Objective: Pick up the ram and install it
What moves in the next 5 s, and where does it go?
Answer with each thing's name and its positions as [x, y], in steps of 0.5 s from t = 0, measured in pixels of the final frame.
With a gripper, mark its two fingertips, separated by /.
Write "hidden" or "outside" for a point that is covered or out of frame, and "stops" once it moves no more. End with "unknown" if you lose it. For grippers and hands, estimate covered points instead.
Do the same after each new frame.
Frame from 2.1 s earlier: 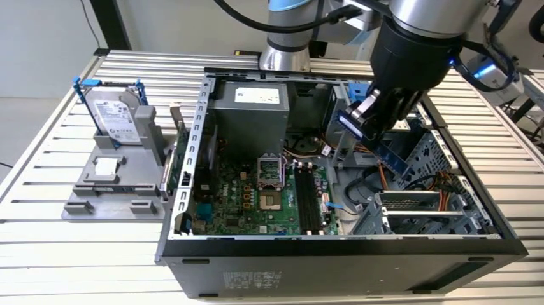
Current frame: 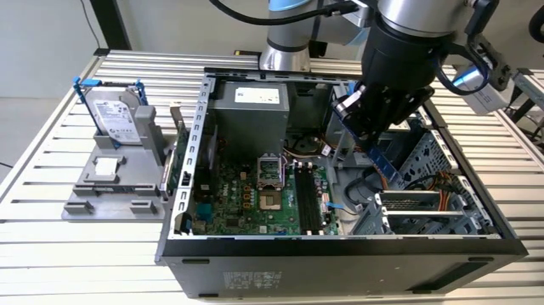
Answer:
blue RAM stick: [368, 146] [364, 146] [361, 147] [357, 148] [353, 148] stops
gripper: [365, 146]/[365, 146] [362, 146]/[362, 146] [358, 146]/[358, 146] [353, 146]/[353, 146] [350, 146]/[350, 146] stops

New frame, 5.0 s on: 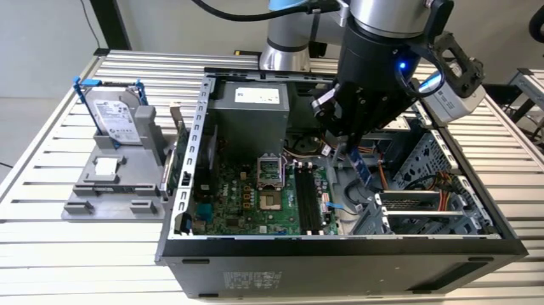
blue RAM stick: [351, 150] [351, 151] [349, 152] [346, 154] [343, 154] [341, 155] [339, 155] [336, 155] [336, 157] [335, 159] [334, 161]
gripper: [348, 148]/[348, 148] [347, 148]/[347, 148] [346, 150]/[346, 150] [345, 152]/[345, 152] [339, 153]/[339, 153] [333, 153]/[333, 153] [333, 153]/[333, 153] [333, 154]/[333, 154] stops

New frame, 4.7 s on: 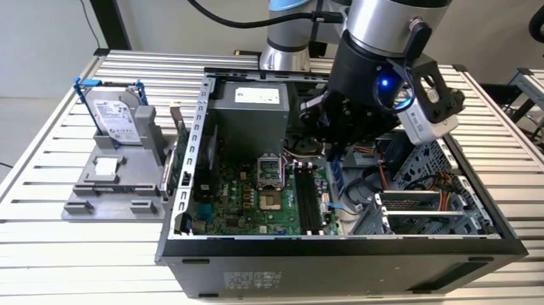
blue RAM stick: [334, 159] [334, 162] [333, 165] [331, 167] [330, 168] [328, 170] [327, 171] [327, 173] [327, 174] stops
gripper: [332, 157]/[332, 157] [331, 159]/[331, 159] [329, 163]/[329, 163] [328, 167]/[328, 167] [326, 170]/[326, 170] [325, 171]/[325, 171] [326, 171]/[326, 171] [326, 171]/[326, 171] [325, 170]/[325, 170] [328, 172]/[328, 172] [328, 174]/[328, 174]

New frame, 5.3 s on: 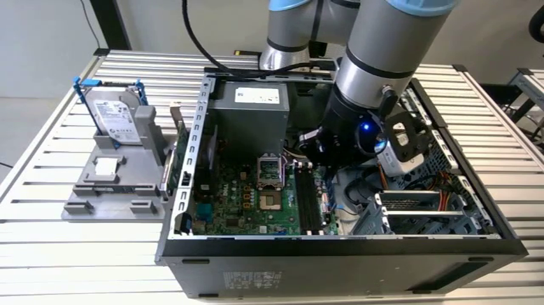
blue RAM stick: [328, 178] [327, 181] [326, 183] [324, 185] [323, 188] [321, 190] [320, 191] [320, 192] stops
gripper: [327, 176]/[327, 176] [326, 179]/[326, 179] [324, 180]/[324, 180] [323, 181]/[323, 181] [322, 185]/[322, 185] [321, 188]/[321, 188] [321, 189]/[321, 189] [320, 190]/[320, 190] [318, 191]/[318, 191] stops

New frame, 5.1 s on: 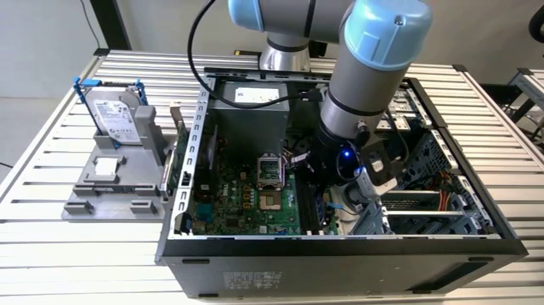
gripper: [317, 193]/[317, 193] [317, 194]/[317, 194] [317, 194]/[317, 194] [317, 195]/[317, 195] [317, 196]/[317, 196] [317, 196]/[317, 196] [341, 192]/[296, 191] [343, 189]/[296, 188] [346, 183]/[298, 181] [347, 181]/[298, 179] [321, 184]/[321, 184]

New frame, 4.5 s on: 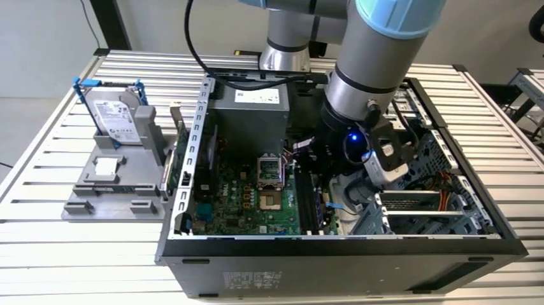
gripper: [347, 181]/[298, 179] [321, 184]/[321, 184] stops

